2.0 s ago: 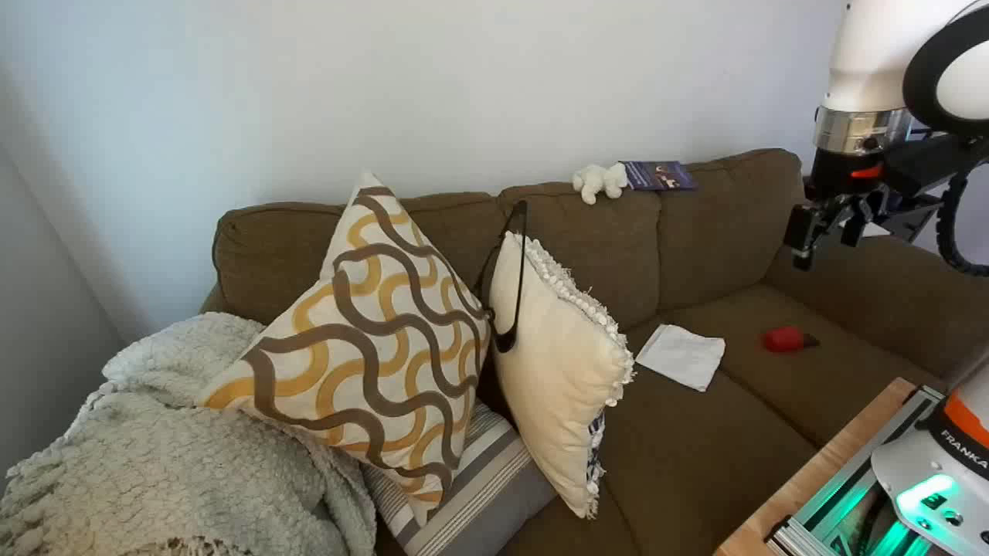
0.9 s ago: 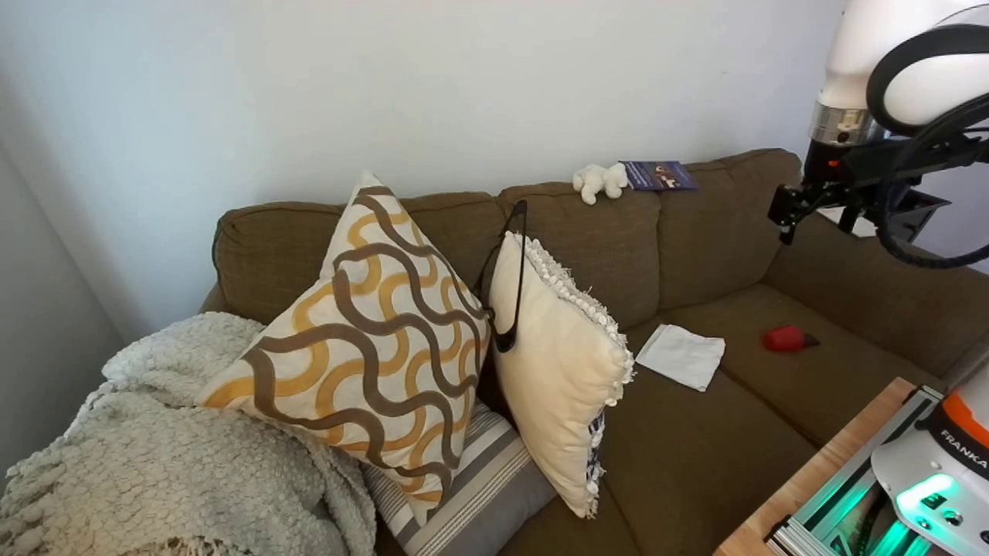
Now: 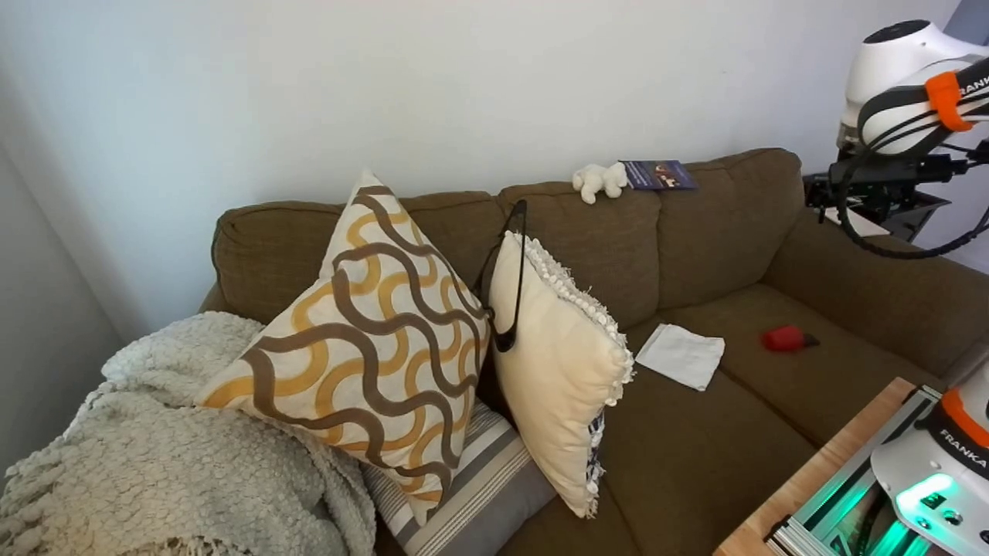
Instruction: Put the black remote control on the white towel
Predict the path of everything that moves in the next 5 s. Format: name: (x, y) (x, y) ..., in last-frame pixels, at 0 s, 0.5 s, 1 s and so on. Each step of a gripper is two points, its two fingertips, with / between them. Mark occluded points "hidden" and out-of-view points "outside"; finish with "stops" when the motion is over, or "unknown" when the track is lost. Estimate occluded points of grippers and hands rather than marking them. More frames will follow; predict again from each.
gripper: (880, 218)/(823, 221) (886, 199)/(831, 196) (896, 209)/(850, 201) (881, 249)/(844, 244) (876, 252)/(842, 247) (841, 302)/(814, 296) (857, 309)/(824, 303) (838, 307)/(809, 298) (850, 312)/(822, 300) (853, 324)/(821, 311) (841, 326)/(811, 311)

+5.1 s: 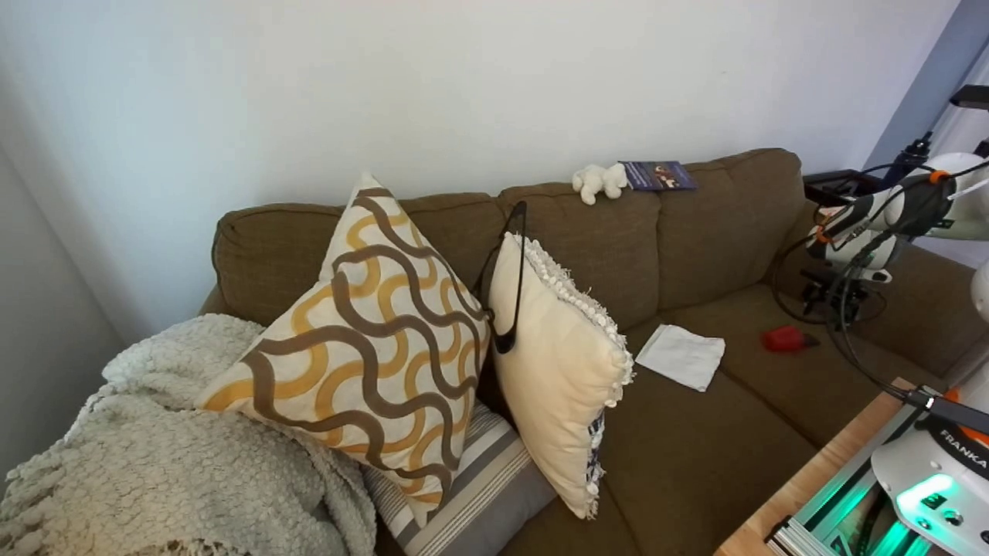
gripper: (839, 330)/(809, 315) (830, 345)/(802, 329) (829, 343)/(802, 328) (819, 342)/(792, 325) (819, 345)/(793, 328) (817, 348)/(791, 331) (815, 353)/(792, 336) (813, 351)/(791, 335) (809, 348)/(785, 329) (812, 350)/(790, 333) (804, 346)/(794, 339)

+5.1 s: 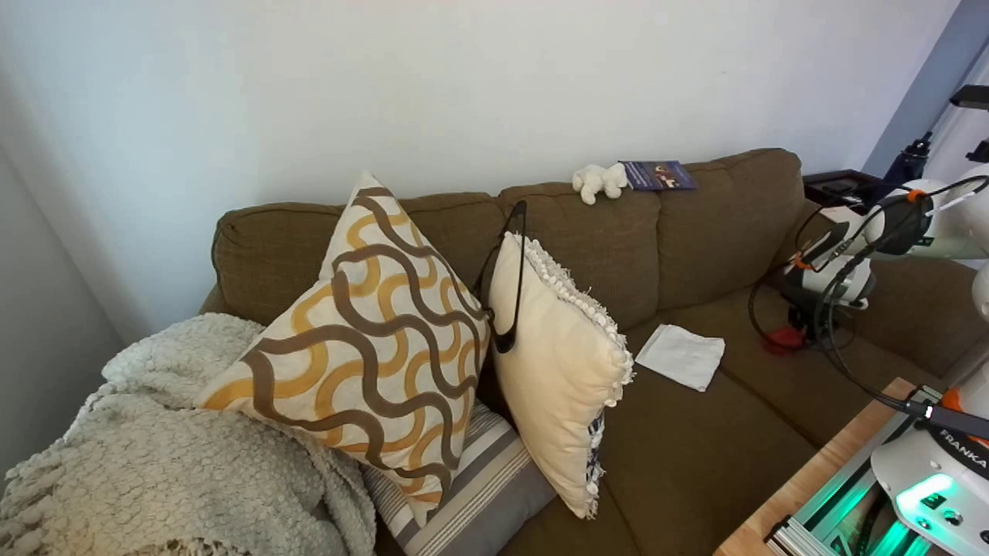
gripper: (803, 345)/(796, 340) (810, 338)/(806, 335) (832, 328)/(831, 328) (821, 340)/(805, 330) (822, 340)/(801, 326) (816, 341)/(789, 323) (810, 349)/(783, 332) (803, 352)/(781, 338) (803, 350)/(783, 336) (788, 349)/(766, 337) (782, 351)/(756, 338)

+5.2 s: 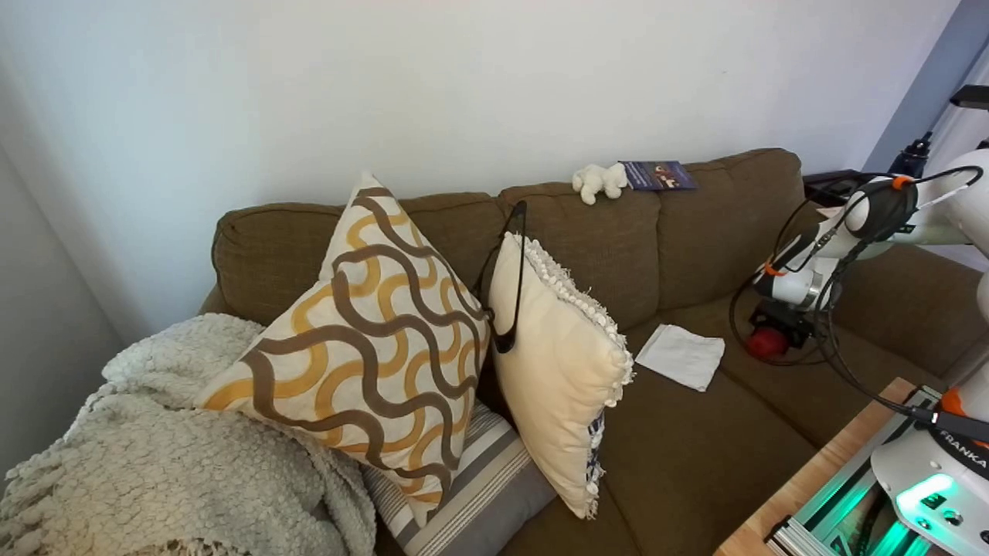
black remote control: hidden hidden hidden hidden hidden (743, 301) (744, 324) (736, 329) (719, 334) (699, 344) (679, 354)
gripper: (784, 352)/(756, 337) (786, 348)/(760, 331) (783, 346)/(769, 337) (798, 328)/(785, 318) (806, 305)/(793, 295) (754, 299)/(742, 290) (748, 325)/(734, 317) (738, 336)/(723, 330) (732, 333)/(718, 329) (696, 332)/(680, 329) (681, 349)/(665, 347)

